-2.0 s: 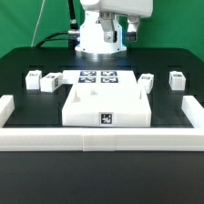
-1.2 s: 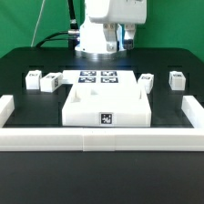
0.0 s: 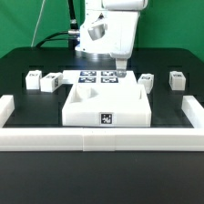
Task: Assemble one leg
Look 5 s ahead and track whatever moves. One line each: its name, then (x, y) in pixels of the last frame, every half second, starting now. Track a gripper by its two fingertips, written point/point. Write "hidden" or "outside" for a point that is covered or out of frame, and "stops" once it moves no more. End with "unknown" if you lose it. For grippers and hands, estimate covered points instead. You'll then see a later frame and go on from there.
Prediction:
white square tabletop: (107, 105) (107, 105) (107, 105) (107, 105) (105, 105) (103, 105) (102, 105) (126, 110) (144, 114) (150, 115) (151, 115)
gripper: (121, 76)/(122, 69) (116, 89)/(117, 80) (117, 90)/(120, 80) (113, 98)/(116, 87) (114, 95)/(115, 89) (114, 92)/(115, 91) (114, 92)/(115, 91) (140, 99)/(139, 98) (142, 101)/(142, 99) (148, 102)/(148, 101) (150, 102)/(150, 101)

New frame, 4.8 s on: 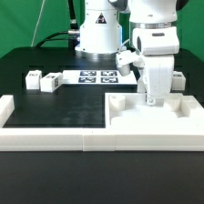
gripper: (150, 102)/(150, 101) (151, 104)/(148, 100) (152, 108)/(147, 96) (153, 103)/(149, 91) (156, 84)/(154, 75) (146, 84)/(159, 76) (148, 82)/(171, 76) (158, 79)/(185, 75) (164, 77)/(192, 74) (167, 76)/(194, 74) (161, 75)/(188, 74)

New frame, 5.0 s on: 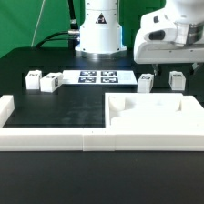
white table leg with tags: (177, 81) (177, 81) (177, 81) (176, 81) (175, 78) (177, 66) (179, 67) (181, 66) (184, 61) (183, 63) (167, 60)
gripper: (161, 75)/(188, 74) (164, 73)/(191, 73) (163, 79)/(189, 79) (167, 80)/(182, 80) (169, 80)/(180, 80) (170, 67)/(182, 67) (173, 64)/(186, 64) (173, 70)/(185, 69) (177, 60)/(191, 58) (175, 59)/(189, 57) (159, 57)/(173, 56)

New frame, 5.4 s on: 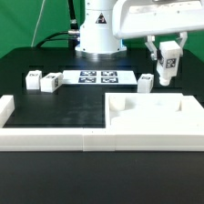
white table leg with tags: (168, 62) (182, 72) (185, 78) (188, 84) (190, 90) (191, 94) (188, 96) (186, 102) stops
gripper: (162, 60)/(176, 59) (172, 69)/(188, 67) (166, 71)/(182, 69) (177, 79)/(193, 77) (180, 89)/(196, 87) (184, 90)/(200, 88) (179, 91)/(195, 90) (175, 98)/(192, 96) (166, 100)/(200, 97) (165, 100)/(201, 97) (163, 88)/(200, 85)

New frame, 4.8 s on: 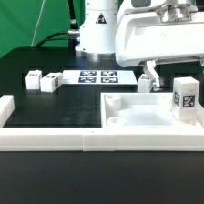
gripper: (164, 89)/(201, 86) (165, 92)/(201, 88) (169, 93)/outside (173, 93)/(202, 87) (178, 92)/(195, 89) (177, 91)/(195, 91) (184, 90)/(198, 92) (172, 92)/outside (170, 92)/outside (174, 94)/outside (180, 94)/(198, 89)

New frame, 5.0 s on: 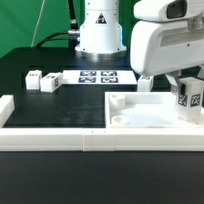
gripper: (180, 94)/(198, 89) (181, 93)/(195, 90) (180, 92)/(199, 93) (185, 91)/(198, 95) (186, 91)/(197, 96) (174, 91)/outside (171, 93)/outside (172, 95)/outside (182, 94)/(198, 93) (181, 94)/(198, 93) (180, 94)/(198, 95)

